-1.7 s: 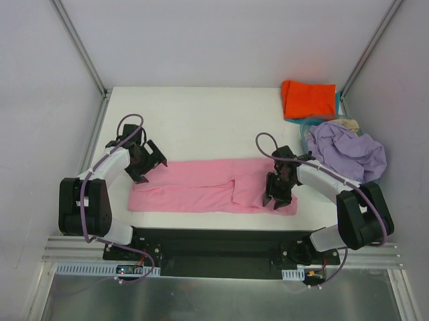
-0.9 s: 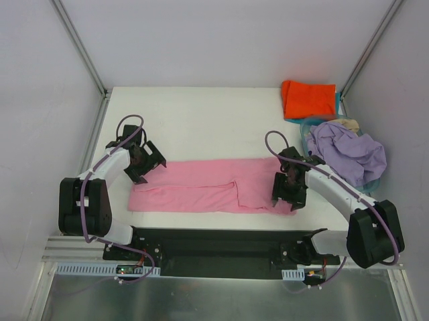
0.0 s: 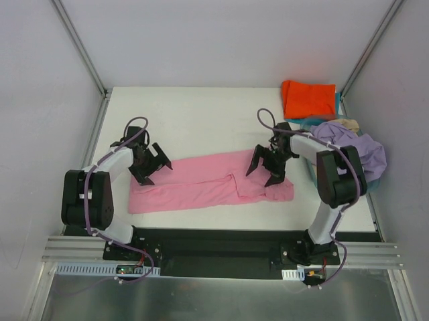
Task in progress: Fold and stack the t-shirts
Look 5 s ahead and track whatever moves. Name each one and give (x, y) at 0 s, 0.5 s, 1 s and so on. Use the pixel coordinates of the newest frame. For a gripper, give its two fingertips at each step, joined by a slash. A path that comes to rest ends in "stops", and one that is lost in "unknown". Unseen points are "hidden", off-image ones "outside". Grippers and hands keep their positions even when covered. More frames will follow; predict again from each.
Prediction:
pink t-shirt: (212, 182) (216, 164) (217, 156) (222, 158) (227, 158) (230, 156) (231, 156) (232, 158) (233, 159) (235, 150) (236, 142)
robot's left gripper: (154, 182)/(171, 168) (189, 194)/(208, 183) (190, 183)/(211, 177) (194, 203)/(214, 196) (208, 197)/(229, 197) (182, 207)/(200, 204) (189, 210)/(191, 210) (190, 211)/(191, 211) (186, 215)/(187, 215) (202, 175)/(203, 175) (209, 139)/(209, 139)
robot's right gripper: (247, 175)/(265, 185) (239, 111)/(252, 119) (236, 114)/(252, 121) (228, 137)/(245, 143) (243, 131)/(260, 133) (234, 196)/(251, 187) (233, 227)/(240, 217) (234, 223)/(235, 221) (231, 224)/(231, 224) (244, 183)/(244, 183) (255, 149)/(255, 149)

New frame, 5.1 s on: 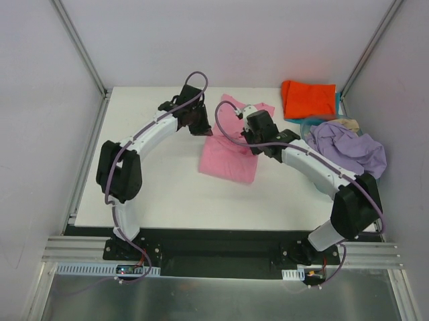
pink t-shirt: (236, 140) (237, 138) (237, 138) (237, 138) (237, 138) (230, 150) (221, 167) (218, 171) (225, 164) (228, 162) (229, 162)
robot's left gripper: (211, 134)/(212, 133) (215, 126)/(220, 125) (197, 134)/(217, 129) (195, 164)/(208, 158) (205, 164)/(205, 164) (199, 173)/(199, 173) (181, 184)/(181, 184) (185, 157)/(185, 156) (206, 132)/(206, 132) (213, 137)/(225, 132) (206, 129)/(224, 123)
robot's right gripper: (255, 145)/(255, 145) (258, 137)/(260, 136) (248, 144)/(268, 138) (237, 172)/(253, 164) (237, 177)/(249, 171) (240, 193)/(243, 190) (227, 213)/(227, 213) (239, 186)/(239, 186) (253, 166)/(253, 166) (257, 160)/(268, 161) (236, 155)/(252, 156)

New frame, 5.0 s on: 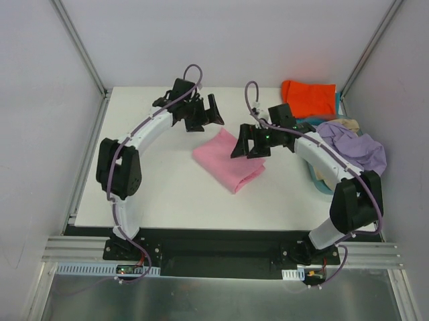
pink t-shirt: (229, 162) (228, 164) (226, 178) (225, 179) (225, 179) (225, 179) (222, 177) (247, 138) (275, 103) (297, 87) (307, 88)
robot's left gripper: (205, 129)/(224, 123) (207, 164)/(223, 155) (214, 190)/(231, 186) (184, 167)/(203, 160) (162, 175)/(182, 166) (160, 177)/(180, 167) (158, 178)/(178, 168) (153, 179)/(173, 168) (153, 173)/(173, 162) (153, 168)/(174, 157) (156, 165)/(176, 154)
robot's right gripper: (231, 156)/(247, 157) (214, 180)/(228, 182) (243, 189)/(260, 191) (258, 153)/(279, 150) (240, 167)/(259, 163) (235, 173)/(251, 168) (236, 166)/(236, 166) (258, 120)/(259, 120) (288, 89)/(289, 89) (315, 77)/(315, 77) (326, 81)/(332, 82)

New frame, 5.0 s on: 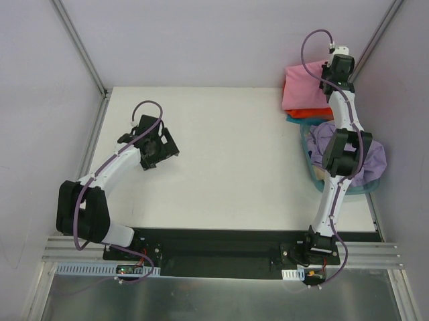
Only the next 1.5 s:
pink t-shirt: (307, 87) (306, 96) stops
robot's right gripper: (327, 81)/(330, 82) (324, 86)/(345, 89) (315, 91)/(339, 97) (268, 172)/(288, 177)

